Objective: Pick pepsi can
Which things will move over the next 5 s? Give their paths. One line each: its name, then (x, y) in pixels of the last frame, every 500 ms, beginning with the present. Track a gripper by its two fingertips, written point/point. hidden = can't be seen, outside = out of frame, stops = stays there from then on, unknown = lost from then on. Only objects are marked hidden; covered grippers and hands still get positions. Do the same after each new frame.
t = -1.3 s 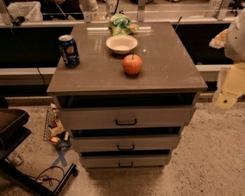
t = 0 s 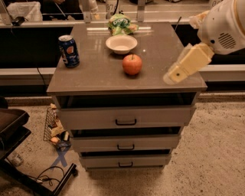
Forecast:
blue Pepsi can: (69, 51) (69, 51) (69, 51) (69, 51) (69, 51) (69, 51) (69, 51) (69, 51) (69, 51) (66, 52) (64, 52)
robot gripper: (166, 80)/(191, 23) (140, 78)/(172, 28) (126, 73)/(163, 25) (115, 66)/(155, 19) (96, 57)/(137, 16) (74, 49)/(107, 16) (57, 46)/(88, 18) (54, 49)/(83, 25) (49, 56)/(78, 36) (52, 52)/(69, 41) (52, 51)/(64, 43)

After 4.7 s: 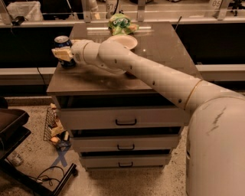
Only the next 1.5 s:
blue Pepsi can: (65, 52) (64, 52) (61, 43) (60, 34)
robot gripper: (53, 51)/(65, 43) (52, 51)/(64, 43) (49, 42)/(62, 34) (47, 34)/(60, 25)

